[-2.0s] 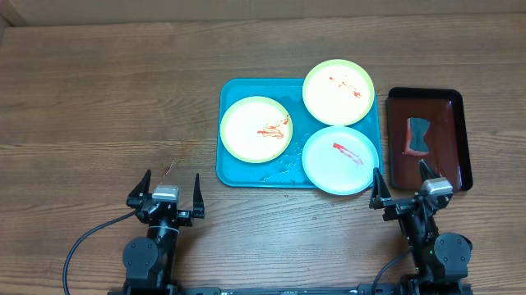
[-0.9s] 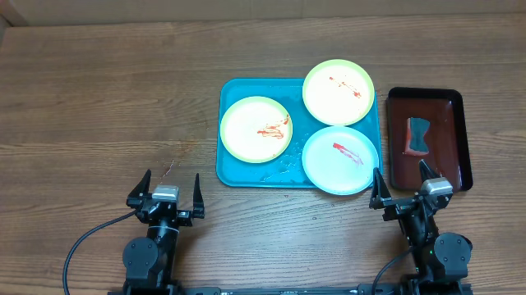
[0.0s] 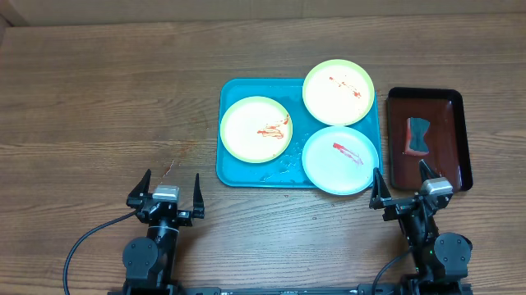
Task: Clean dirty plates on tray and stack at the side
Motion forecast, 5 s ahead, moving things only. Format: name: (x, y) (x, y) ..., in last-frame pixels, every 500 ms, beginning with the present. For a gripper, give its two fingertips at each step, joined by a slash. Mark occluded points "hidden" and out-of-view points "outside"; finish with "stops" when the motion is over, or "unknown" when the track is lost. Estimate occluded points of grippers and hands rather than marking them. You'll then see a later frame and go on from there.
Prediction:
robot's left gripper: (151, 172)/(196, 175) (152, 169)/(197, 173) (150, 154)/(198, 164) (165, 104)/(210, 120) (179, 101)/(219, 107) (196, 125)/(224, 118) (215, 147)/(229, 143) (218, 144)/(230, 140) (224, 143)/(234, 141) (221, 139)/(228, 136) (226, 149)/(235, 146)
robot's right gripper: (376, 169)/(419, 162) (378, 167)/(422, 161) (386, 159)/(433, 154) (393, 127)/(442, 124) (376, 102)/(421, 102) (374, 106)/(413, 112) (385, 107)/(422, 117) (386, 107)/(422, 117) (381, 109)/(416, 119) stops

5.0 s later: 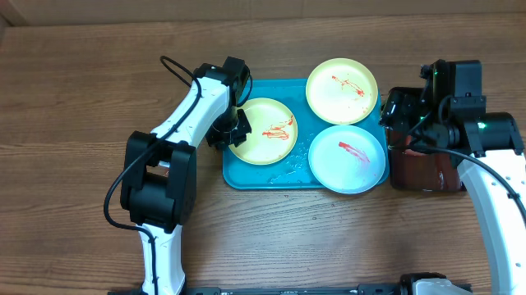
red and dark green sponge: (417, 136) (417, 136) (417, 136) (417, 136) (417, 136) (417, 136) (416, 135) (414, 134) (395, 120) (375, 106) (320, 104)
robot's left gripper: (226, 149)/(235, 146) (228, 151)/(236, 148) (232, 143)/(232, 143) (230, 137)/(230, 137) (230, 136)/(230, 136) (229, 136)/(229, 136) (229, 136)/(229, 136) (218, 135)/(218, 135) (218, 133)/(219, 133) (228, 131)/(229, 131) (234, 131)/(234, 131)
robot's right gripper: (381, 109)/(416, 120) (381, 109)/(416, 120) (383, 110)/(415, 119) (423, 104)/(443, 115) (417, 126)/(433, 132) (414, 128)/(429, 133) (411, 138)/(422, 142) (415, 137)/(416, 137) (421, 129)/(421, 129) (383, 108)/(384, 108) (313, 105)/(313, 105)

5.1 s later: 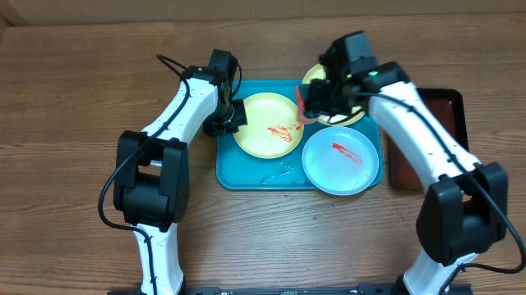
red and dark green sponge: (307, 104) (293, 123) (285, 131) (279, 126) (296, 117) (295, 114) (296, 116) (290, 131) (285, 128) (280, 121) (277, 124)
robot's right gripper: (306, 106)/(306, 106) (294, 127)/(294, 127) (286, 130)/(286, 130) (279, 127)/(279, 127) (303, 120)/(303, 120) (296, 107)/(297, 107) (302, 119)/(302, 119) (291, 134)/(291, 134) (281, 134)/(281, 134) (282, 111)/(282, 111) (274, 143)/(274, 143)

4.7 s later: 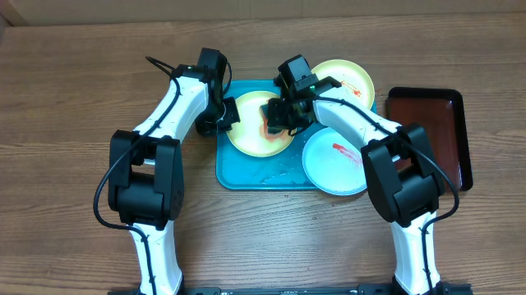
yellow plate: (261, 124) (263, 121) (264, 119) (261, 123) (259, 126) (260, 127) (261, 127) (262, 125) (262, 123) (257, 118) (244, 105)
red and dark green sponge: (275, 121) (279, 127) (283, 114) (273, 116) (267, 127) (269, 132) (270, 137) (273, 117) (282, 111) (312, 104) (365, 77)
robot's left gripper: (228, 130)/(228, 130) (230, 130)/(230, 130) (230, 130)/(230, 130) (228, 131)/(228, 131) (227, 133)/(227, 133) (228, 133)/(228, 132) (228, 133)/(228, 133) (228, 132)/(228, 132) (228, 132)/(228, 132) (225, 128)/(225, 128) (224, 120)/(224, 120)
robot's right gripper: (271, 126)/(271, 126) (279, 140)/(279, 140) (291, 111)/(291, 111) (272, 114)/(272, 114) (274, 137)/(274, 137) (274, 114)/(275, 114) (268, 149)/(269, 149) (283, 106)/(283, 106) (269, 124)/(269, 124) (286, 120)/(286, 120) (338, 57)/(338, 57)

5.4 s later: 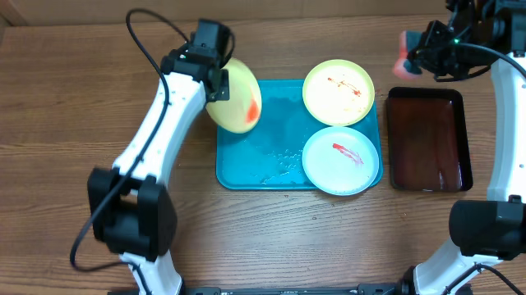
yellow plate: (233, 95) (233, 79) (231, 66) (232, 62) (257, 90) (241, 100) (222, 105) (207, 112) (192, 117) (180, 118) (179, 122)
robot's left gripper: (204, 89)/(204, 89) (222, 73)/(222, 73) (219, 65)/(219, 65) (214, 60)/(214, 60) (237, 83)/(237, 83) (205, 95)/(205, 95) (168, 98)/(169, 98) (162, 112)/(162, 112) (151, 120)/(151, 119) (140, 118)/(140, 118) (144, 138)/(149, 136)
robot's right gripper: (410, 59)/(410, 59) (416, 63)/(416, 63) stops

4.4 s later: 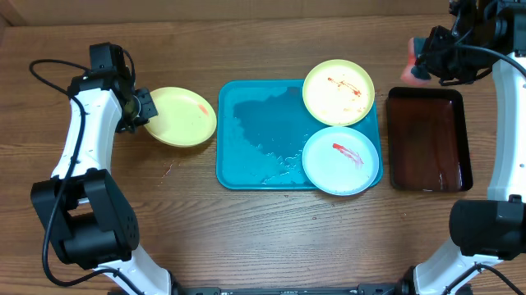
light blue plate: (340, 161) (340, 161) (340, 161) (340, 161) (340, 161) (340, 161) (343, 161) (348, 171) (317, 153) (277, 140) (276, 139)
red and dark green sponge: (416, 61) (416, 62) (416, 62) (416, 63) (416, 65) (416, 67) (416, 67) (416, 67) (415, 68) (396, 69) (390, 70)
robot's left gripper: (142, 119)/(142, 119) (146, 137)/(147, 136) (134, 121)/(147, 117) (253, 111)/(266, 109) (296, 157)/(315, 155) (310, 178)/(320, 176) (307, 175)/(317, 173) (311, 174)/(312, 174) (283, 154)/(283, 154) (234, 132)/(245, 134) (238, 152)/(258, 149)
robot's right gripper: (419, 65)/(419, 65) (419, 66)/(419, 66) (419, 66)/(419, 66) (419, 66)/(419, 66) (418, 69)/(418, 69) (418, 71)/(418, 71) (418, 71)/(418, 71) (418, 71)/(418, 71) (417, 71)/(417, 71) (393, 72)/(393, 72) (391, 73)/(391, 73)

